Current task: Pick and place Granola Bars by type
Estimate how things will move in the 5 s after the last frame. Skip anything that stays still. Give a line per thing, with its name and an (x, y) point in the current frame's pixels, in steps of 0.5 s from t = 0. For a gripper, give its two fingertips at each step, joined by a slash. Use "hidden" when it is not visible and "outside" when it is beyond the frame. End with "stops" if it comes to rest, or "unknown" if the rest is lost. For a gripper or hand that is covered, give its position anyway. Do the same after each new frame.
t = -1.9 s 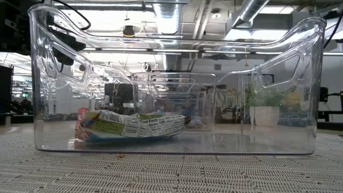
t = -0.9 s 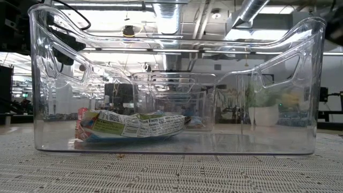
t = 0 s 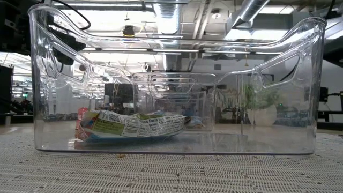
blue and red granola bar: hidden hidden hidden hidden hidden hidden (181, 28) (182, 67) (212, 132) stops
robot's right gripper: outside outside outside outside outside outside (214, 5)/(211, 12) (211, 67)/(209, 71) (224, 64)/(217, 76) outside outside

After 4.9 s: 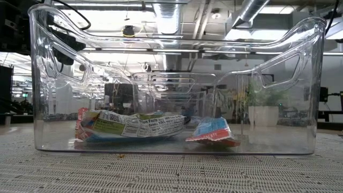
blue and red granola bar: (213, 132) (213, 132) (213, 132) (213, 132) (213, 132) (213, 132) (213, 132) (213, 132) (216, 132) (219, 132) (220, 132)
green and red granola bar: hidden hidden hidden hidden (337, 132) (337, 108) (333, 33) hidden hidden (154, 120) (153, 121)
robot's right gripper: outside outside outside outside outside outside (307, 31)/(311, 38) outside outside outside (187, 22)/(188, 28)

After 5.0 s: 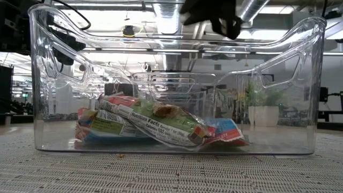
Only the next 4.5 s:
robot's right gripper: (187, 22)/(188, 28) (215, 0)/(215, 5) (283, 5)/(277, 8) (328, 12)/(319, 17) outside/(341, 15) outside/(334, 25) (326, 29)/(318, 33) stops

